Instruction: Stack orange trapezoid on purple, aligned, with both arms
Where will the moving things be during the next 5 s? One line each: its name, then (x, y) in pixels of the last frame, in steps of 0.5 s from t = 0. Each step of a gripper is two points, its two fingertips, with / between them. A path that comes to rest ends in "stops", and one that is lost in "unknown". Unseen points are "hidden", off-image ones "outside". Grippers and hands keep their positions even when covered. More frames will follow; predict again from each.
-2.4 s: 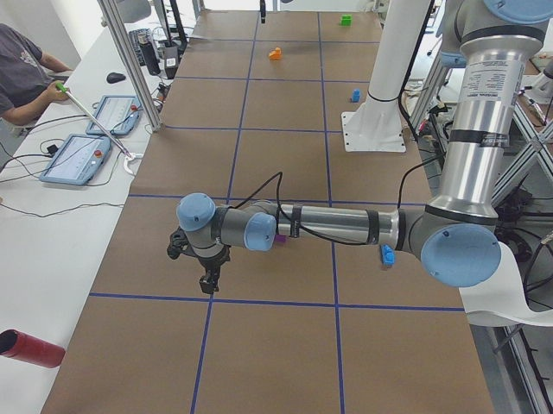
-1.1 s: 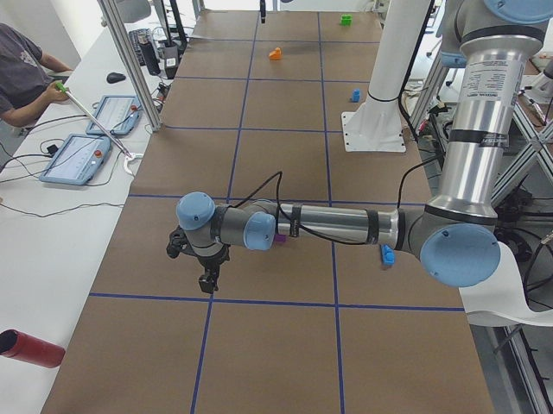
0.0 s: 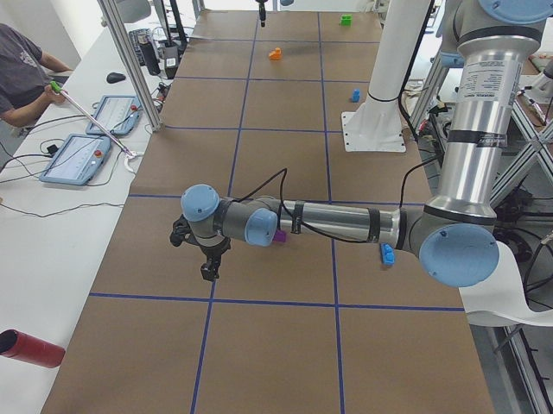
purple trapezoid block: (274, 235) (274, 235) (274, 235) (274, 235) (274, 235) (273, 226) (270, 203) (268, 181) (269, 159) (271, 138) (274, 123)
robot's left gripper: (216, 276)/(227, 249) (227, 250)/(235, 225) (244, 235)/(249, 212) (261, 235)/(265, 214) (267, 241)/(273, 221) (272, 246)/(277, 228) (277, 236)/(279, 228) (269, 194)/(271, 187) (273, 150)/(274, 144) (272, 128)/(273, 122) (277, 128)/(277, 123)
robot's right gripper: (264, 27)/(262, 21) (264, 30)/(263, 23) (265, 32)/(263, 25) (266, 35)/(264, 29) (267, 37)/(264, 30) stops

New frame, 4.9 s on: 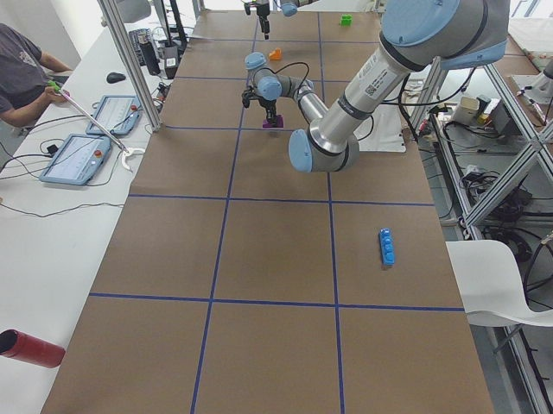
orange trapezoid block: (275, 54) (275, 54) (275, 54) (275, 54) (275, 54) (274, 55) (274, 60) (273, 74) (272, 88) (275, 101) (281, 110)
robot's left gripper: (276, 127)/(276, 122) (278, 129)/(278, 124) (278, 130)/(279, 123) (274, 130)/(275, 117) (273, 129)/(274, 116) (272, 129)/(274, 116) (271, 129)/(272, 115) (259, 127)/(261, 113) (251, 154)/(255, 138) (247, 174)/(252, 158) (247, 176)/(252, 159)
robot's right gripper: (267, 40)/(264, 33) (267, 40)/(264, 33) (268, 43)/(265, 36) (271, 51)/(271, 44) (275, 56)/(275, 48) (277, 58)/(276, 51) (277, 58)/(277, 55) (269, 61)/(269, 58) (269, 88)/(270, 85) (276, 109)/(276, 106) (281, 116)/(282, 112)

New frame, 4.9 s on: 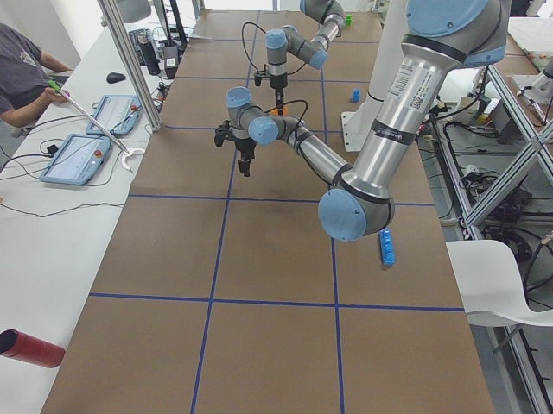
robot's right gripper: (280, 115)/(280, 111) (283, 117)/(283, 113) (284, 119)/(284, 115) (283, 119)/(283, 116) (284, 120)/(283, 116) (284, 121)/(284, 117) (282, 120)/(282, 116) (283, 120)/(282, 116) (283, 122)/(283, 118) stops

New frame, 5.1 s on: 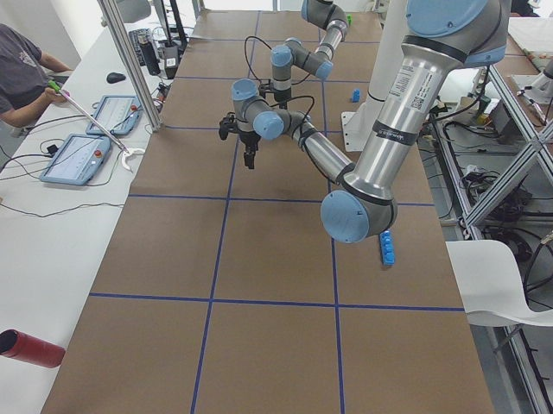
robot's left gripper: (252, 168)/(256, 151) (252, 168)/(256, 151) (250, 171)/(255, 153) (237, 193)/(245, 174) (214, 242)/(228, 219) (207, 284)/(221, 257) (211, 289)/(223, 261) (211, 289)/(223, 260) (213, 286)/(224, 257) (222, 285)/(232, 256) (227, 286)/(236, 256)
robot's right gripper: (284, 125)/(283, 121) (283, 125)/(282, 118) (274, 102)/(274, 91) (263, 66)/(263, 57) (267, 34)/(266, 26) (277, 22)/(276, 14) (278, 19)/(277, 11) (278, 19)/(278, 11) (277, 15)/(278, 8) (271, 15)/(273, 7) (270, 15)/(272, 7)

